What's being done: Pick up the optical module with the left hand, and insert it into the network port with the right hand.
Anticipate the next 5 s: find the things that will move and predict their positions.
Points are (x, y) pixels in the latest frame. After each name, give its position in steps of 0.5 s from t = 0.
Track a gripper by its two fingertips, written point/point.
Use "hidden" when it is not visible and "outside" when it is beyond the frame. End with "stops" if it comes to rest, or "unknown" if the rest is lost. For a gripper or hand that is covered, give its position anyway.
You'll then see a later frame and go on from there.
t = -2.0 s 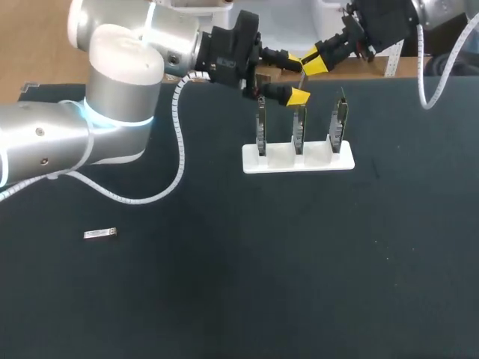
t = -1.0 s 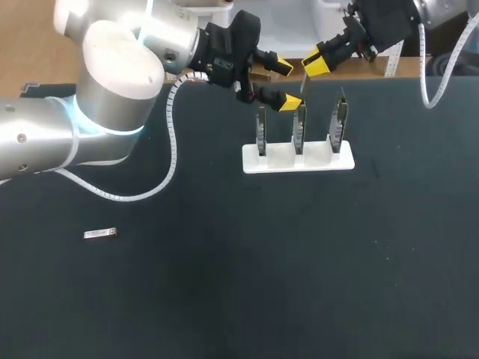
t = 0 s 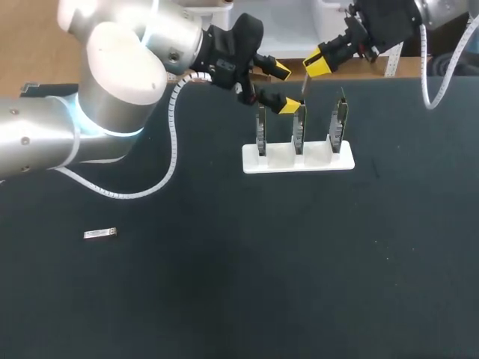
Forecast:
robot's right gripper: (307, 70)/(306, 67) (307, 73)/(305, 69) (306, 74)/(305, 70) (307, 74)/(306, 70) (307, 77)/(306, 72) (307, 79)/(306, 75) (307, 79)/(305, 75) (301, 82)/(300, 78) stops

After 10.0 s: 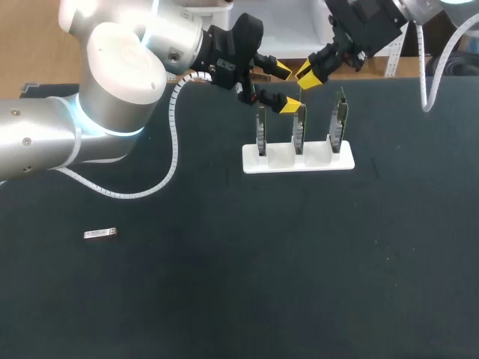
silver optical module: (301, 92) (301, 93) (302, 93) (302, 93) (302, 93) (302, 93) (302, 93) (302, 93) (302, 93) (302, 96) (302, 103)
robot's right gripper: (301, 84)/(300, 79) (301, 86)/(300, 82) (303, 92)/(299, 74) (315, 90)/(311, 65) (322, 92)/(319, 67) (320, 80)/(319, 74) (314, 72)/(314, 72) (303, 74)/(303, 74) (299, 75)/(299, 74) (299, 79)/(299, 79) (299, 89)/(299, 89)

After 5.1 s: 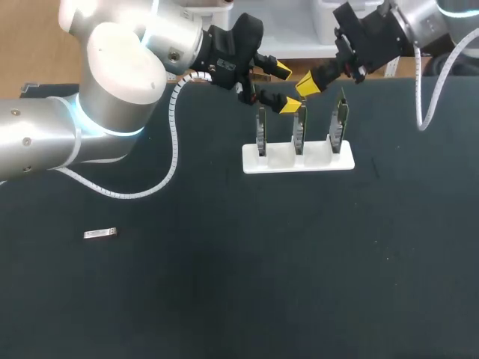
robot's right gripper: (299, 90)/(299, 90) (300, 93)/(300, 93) (301, 94)/(301, 94) (302, 95)/(302, 95) (300, 94)/(300, 94) (315, 79)/(315, 79) (358, 85)/(358, 85) (368, 92)/(368, 92) (367, 92)/(367, 92) (363, 87)/(363, 87) (363, 88)/(362, 88)

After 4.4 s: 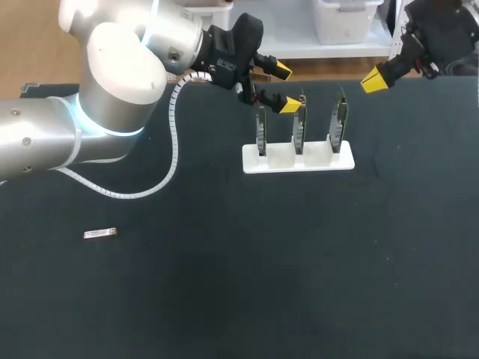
robot's left gripper: (288, 76)/(296, 106) (288, 76)/(296, 106) (288, 76)/(296, 106) (288, 76)/(296, 106) (288, 76)/(296, 106) (283, 61)/(293, 92) (244, 52)/(259, 85) (189, 78)/(207, 112) (165, 88)/(184, 121) (180, 87)/(194, 124) (126, 125)/(134, 166)
robot's right gripper: (364, 87)/(363, 87) (362, 88)/(362, 88) (363, 90)/(360, 84) (367, 99)/(357, 77) stops

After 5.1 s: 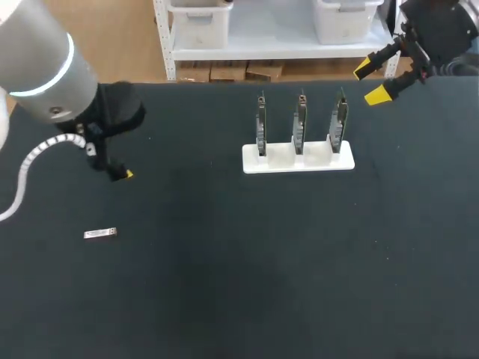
robot's left gripper: (118, 132)/(126, 174) (113, 131)/(122, 172) (113, 134)/(120, 175) (87, 148)/(92, 186) (70, 184)/(73, 222) (65, 201)/(70, 240) (73, 210)/(77, 251) (79, 215)/(86, 253) (86, 216)/(89, 254) (85, 216)/(87, 255) (88, 217)/(91, 255)

